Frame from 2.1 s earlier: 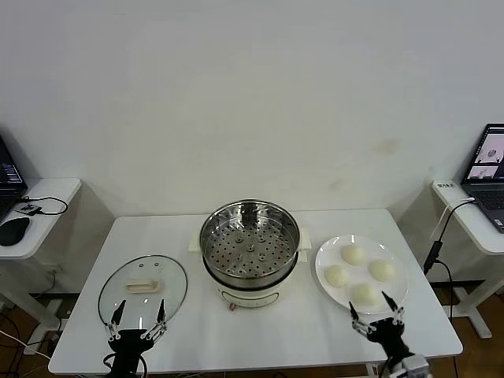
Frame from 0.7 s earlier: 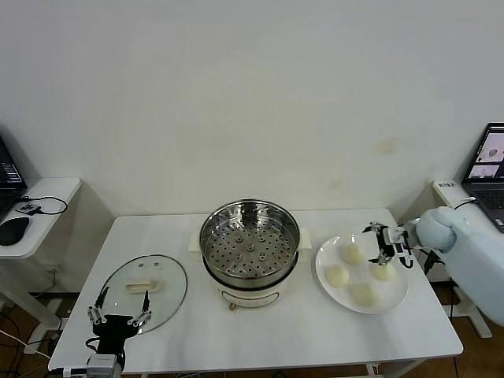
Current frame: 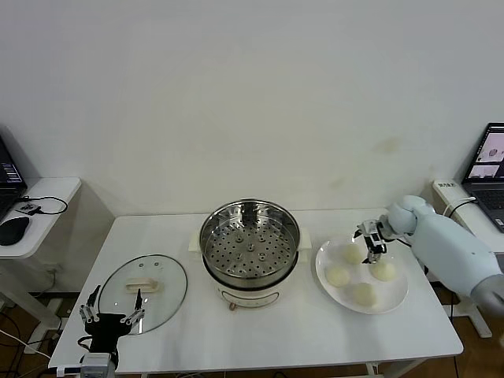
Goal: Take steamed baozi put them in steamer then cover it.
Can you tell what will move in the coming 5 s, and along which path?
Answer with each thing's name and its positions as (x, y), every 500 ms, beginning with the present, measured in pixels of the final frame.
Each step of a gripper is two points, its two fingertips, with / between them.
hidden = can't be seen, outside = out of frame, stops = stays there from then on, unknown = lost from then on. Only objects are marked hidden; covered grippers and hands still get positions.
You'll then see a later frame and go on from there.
white baozi: (353, 254) (353, 253) (354, 247) (344, 220) (307, 196) (254, 205) (250, 221) (247, 224) stops
robot's left gripper: (99, 285)/(139, 288) (98, 284)/(138, 287) (98, 283)/(138, 285) (103, 280)/(142, 283) (98, 284)/(138, 286) (92, 282)/(133, 283) (91, 281)/(132, 281) (91, 281)/(132, 281) (90, 274)/(132, 275) (97, 271)/(138, 273) (94, 276)/(135, 278)
robot's right gripper: (345, 233)/(352, 257) (342, 237)/(347, 256) (344, 226)/(349, 245) (319, 179)/(325, 200) (257, 174)/(268, 195) (233, 202)/(250, 217) (229, 213)/(249, 223) (225, 204)/(249, 218) (266, 180)/(283, 206) (337, 210)/(349, 240) (352, 246)/(363, 276)

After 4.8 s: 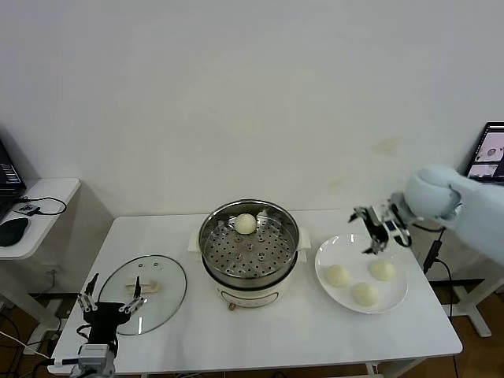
white baozi: (337, 276) (337, 276) (337, 276) (335, 264) (332, 246) (330, 227) (290, 218) (242, 224) (226, 238) (222, 243) (220, 245)
robot's left gripper: (97, 273)/(137, 276) (90, 277)/(131, 279) (88, 278)/(129, 280) (89, 278)/(130, 280) (90, 278)/(131, 279) (91, 274)/(132, 276) (86, 274)/(128, 275) (82, 275)/(124, 275) (81, 275)/(123, 275) (84, 273)/(126, 274) (94, 272)/(134, 274)
robot's right gripper: (350, 235)/(362, 266) (344, 252)/(354, 281) (329, 253)/(337, 281) (325, 258)/(332, 281) (332, 248)/(338, 269) (318, 203)/(322, 225) (253, 196)/(256, 218) (220, 215)/(221, 237) (210, 224)/(211, 248) (234, 204)/(238, 234) (314, 214)/(325, 244)

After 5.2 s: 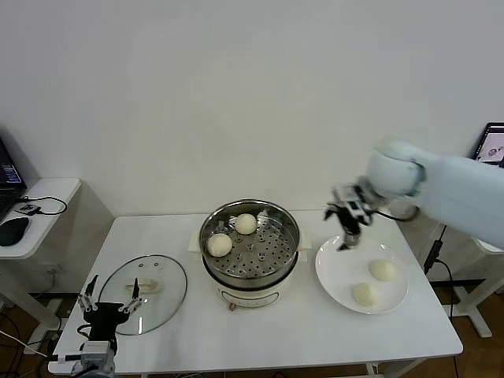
white baozi: (365, 295) (365, 295) (365, 295) (366, 294) (366, 286) (358, 249) (313, 217) (266, 227) (247, 250) (251, 260) (251, 264)
robot's left gripper: (97, 275)/(137, 277) (99, 279)/(138, 282) (92, 283)/(132, 285) (91, 282)/(131, 285) (91, 281)/(131, 283) (93, 278)/(133, 280) (89, 279)/(130, 281) (81, 279)/(123, 280) (80, 279)/(122, 279) (81, 280)/(123, 280) (78, 275)/(120, 276)
robot's right gripper: (342, 230)/(353, 261) (362, 263)/(374, 295) (359, 272)/(370, 303) (358, 277)/(366, 302) (358, 268)/(364, 291) (348, 218)/(352, 240) (287, 189)/(292, 212) (235, 217)/(249, 238) (231, 240)/(251, 255) (230, 246)/(257, 261) (251, 215)/(274, 238)

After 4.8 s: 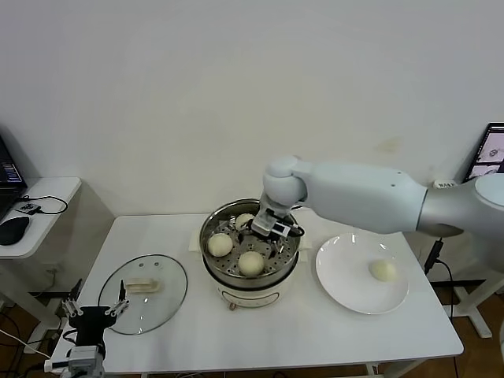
white baozi: (383, 270) (383, 270) (383, 270) (383, 270) (383, 270) (384, 270) (384, 269) (382, 252) (347, 218) (292, 211) (270, 223)
robot's left gripper: (79, 278)/(122, 279) (83, 271)/(125, 272) (93, 272)/(134, 274) (91, 277)/(131, 279) (89, 278)/(130, 280) (90, 278)/(131, 280) (91, 278)/(131, 280) (91, 275)/(131, 277) (97, 273)/(137, 275) (90, 276)/(131, 278) (86, 278)/(128, 279)
robot's right gripper: (235, 230)/(262, 248) (291, 206)/(308, 234) (361, 227)/(374, 256) (377, 244)/(388, 272) (376, 250)/(385, 277) (376, 253)/(384, 278) (377, 255)/(383, 275) (379, 236)/(385, 255) (334, 189)/(337, 211) (273, 194)/(274, 216) (265, 215)/(266, 236)

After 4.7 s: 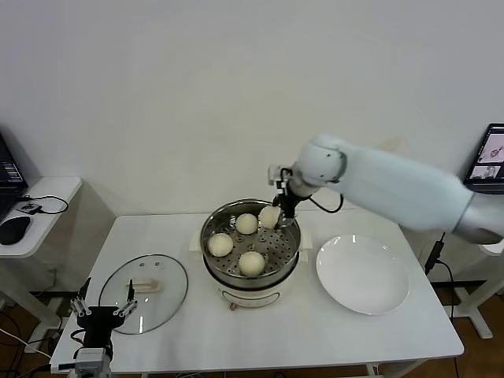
white baozi: (270, 217) (270, 227) (271, 236) stops
robot's left gripper: (89, 278)/(131, 279) (87, 277)/(128, 278) (90, 275)/(131, 276) (95, 275)/(135, 277) (102, 275)/(140, 278) (107, 271)/(133, 287) (118, 271)/(131, 290) (125, 261)/(134, 281) (131, 254)/(138, 274) (135, 259)/(137, 268) (135, 263)/(136, 264)
robot's right gripper: (264, 206)/(265, 227) (265, 219)/(266, 240) (270, 203)/(268, 232) (282, 191)/(269, 219) (316, 186)/(289, 204) (395, 238)/(360, 241) (442, 274)/(402, 269) (457, 290)/(414, 282) (457, 296)/(414, 289) (454, 298)/(411, 290) (450, 300)/(408, 292)

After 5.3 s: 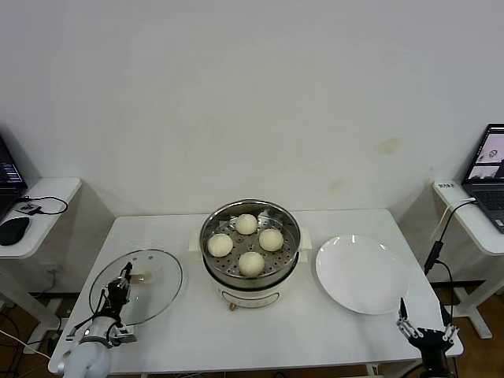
glass lid with cream handle: (135, 287) (124, 279) (145, 259) (177, 244) (215, 238) (233, 235) (247, 237) stops
robot's left gripper: (129, 258)/(130, 259) (115, 249)/(116, 250) (123, 223)/(125, 225) (173, 212)/(174, 214) (206, 203)/(207, 205) (226, 204)/(227, 206) (241, 206)/(241, 208) (246, 207)/(246, 209) (246, 208)/(246, 210) (245, 205)/(248, 219) (200, 222)/(222, 244)
robot's right gripper: (447, 299)/(406, 292) (441, 299)/(400, 294) (426, 297)/(386, 294) (407, 294)/(369, 294) (391, 295)/(354, 297) (384, 296)/(349, 298) (380, 298)/(345, 301) (377, 300)/(342, 303) stops

